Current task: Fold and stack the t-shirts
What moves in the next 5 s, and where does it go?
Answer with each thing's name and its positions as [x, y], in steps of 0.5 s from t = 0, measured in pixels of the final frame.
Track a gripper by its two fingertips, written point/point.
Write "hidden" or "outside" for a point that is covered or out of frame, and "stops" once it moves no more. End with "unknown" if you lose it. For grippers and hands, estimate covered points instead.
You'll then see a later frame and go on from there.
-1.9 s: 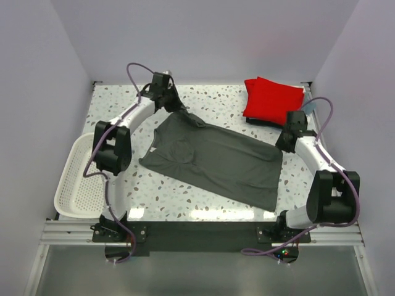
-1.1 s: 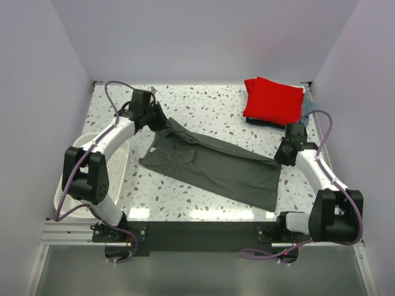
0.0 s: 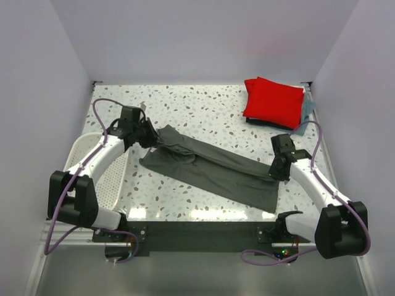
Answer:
robot's left gripper: [163, 142]/[163, 142] [156, 152]/[165, 147] [156, 141]/[166, 136] [161, 125]/[171, 121] [162, 125]/[171, 121] [163, 121]/[172, 117] [162, 124]/[171, 120] [166, 128]/[174, 124] [171, 126]/[171, 126] [166, 130]/[166, 130] [159, 128]/[159, 128]
robot's right gripper: [276, 177]/[276, 178] [272, 178]/[278, 181] [265, 169]/[275, 174] [272, 162]/[282, 170] [276, 167]/[283, 173] [277, 170]/[281, 172] [278, 170]/[281, 172] [278, 171]/[281, 173] stops

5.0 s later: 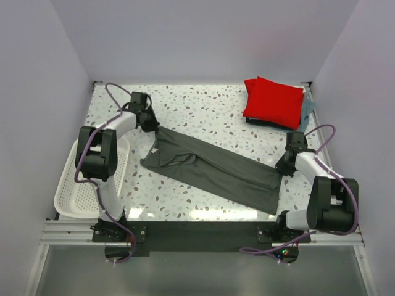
robot's left gripper: [159, 128]/[159, 128] [153, 130]/[163, 125] [165, 124]/[178, 123] [170, 146]/[182, 148] [178, 156]/[187, 158] [180, 159]/[187, 161] [188, 157]/[188, 157] [185, 159]/[185, 159] [177, 161]/[186, 164] [170, 151]/[186, 156] [158, 159]/[174, 158]
robot's right gripper: [280, 172]/[280, 172] [280, 168]/[283, 169] [278, 156]/[290, 164] [259, 159]/[271, 165] [253, 168]/[264, 174] [253, 170]/[264, 177] [253, 173]/[264, 179] [253, 173]/[264, 179] [253, 172]/[265, 178] [255, 166]/[268, 171] [253, 171]/[265, 176]

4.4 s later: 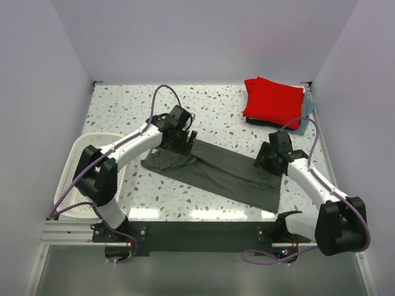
dark grey t-shirt: [212, 170] [213, 167] [213, 163] [213, 161] [213, 161] [212, 160] [211, 159] [210, 157] [207, 155] [204, 151] [201, 146]
robot's left gripper: [172, 150]/[188, 155] [159, 158]/[175, 158] [160, 153]/[176, 152] [169, 131]/[184, 130] [171, 122]/[185, 121] [168, 129]/[182, 128] [172, 136]/[187, 134] [173, 132]/[187, 131] [178, 121]/[192, 120] [184, 109]/[197, 110] [183, 106]/[197, 107]
robot's right gripper: [256, 165]/[269, 171] [253, 171]/[265, 176] [251, 173]/[263, 178] [238, 176]/[250, 180] [232, 188]/[245, 191] [233, 182]/[247, 184] [230, 190]/[243, 192] [226, 192]/[238, 194] [213, 192]/[226, 193] [193, 190]/[206, 190] [194, 188]/[208, 187]

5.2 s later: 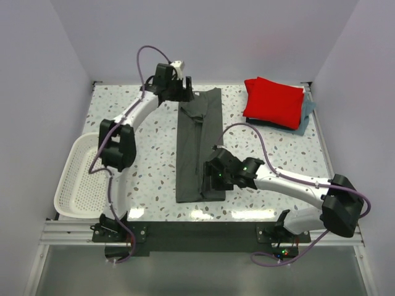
robot's left gripper: [179, 98]/[194, 98] [163, 141]/[179, 143] [156, 161]/[172, 164] [158, 174]/[173, 178] [164, 189]/[178, 194] [168, 198]/[180, 203] [170, 201]/[178, 204] [172, 197]/[180, 200] [173, 194]/[182, 196] stops
robot's right gripper: [202, 188]/[216, 188] [220, 194]/[231, 196] [221, 194]/[229, 195] [219, 196]/[224, 197] [221, 199]/[222, 199] [223, 200]/[223, 200] [223, 200]/[223, 200] [223, 200]/[223, 200] [222, 197]/[222, 197] stops

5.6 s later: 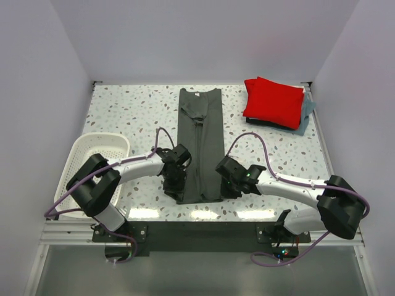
dark grey t-shirt: [201, 146] [201, 142] [201, 137] [201, 132] [201, 125] stops
robot's left gripper: [177, 199]/[182, 199] [182, 197]/[182, 197] [188, 179]/[188, 179] [185, 154]/[185, 154] [183, 130]/[183, 130] [182, 129]/[182, 129] [173, 124]/[184, 120] [176, 129]/[188, 126] [186, 138]/[198, 136] [184, 145]/[197, 144] [183, 145]/[196, 145]
robot's right gripper: [221, 197]/[221, 197] [225, 197]/[225, 197] [224, 182]/[224, 182] [219, 154]/[219, 154] [219, 129]/[219, 129] [222, 124]/[222, 124] [218, 120]/[229, 122] [216, 124]/[228, 125] [206, 126]/[216, 127] [204, 126]/[214, 127] [202, 129]/[212, 131]

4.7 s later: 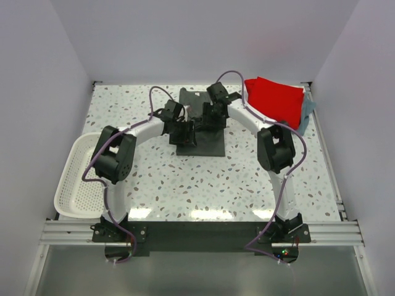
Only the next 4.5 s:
robot's left gripper: [184, 145]/[196, 145] [183, 146]/[196, 146] [181, 146]/[194, 146] [174, 134]/[189, 133] [167, 148]/[181, 147] [167, 150]/[181, 149] [167, 151]/[180, 150] [171, 155]/[182, 155] [176, 155]/[178, 154] [178, 145]/[178, 145]
robot's right gripper: [204, 128]/[214, 130] [202, 126]/[212, 127] [206, 108]/[217, 110] [218, 133]/[229, 135] [218, 147]/[228, 149] [217, 152]/[224, 153] [219, 155]/[222, 155] stops

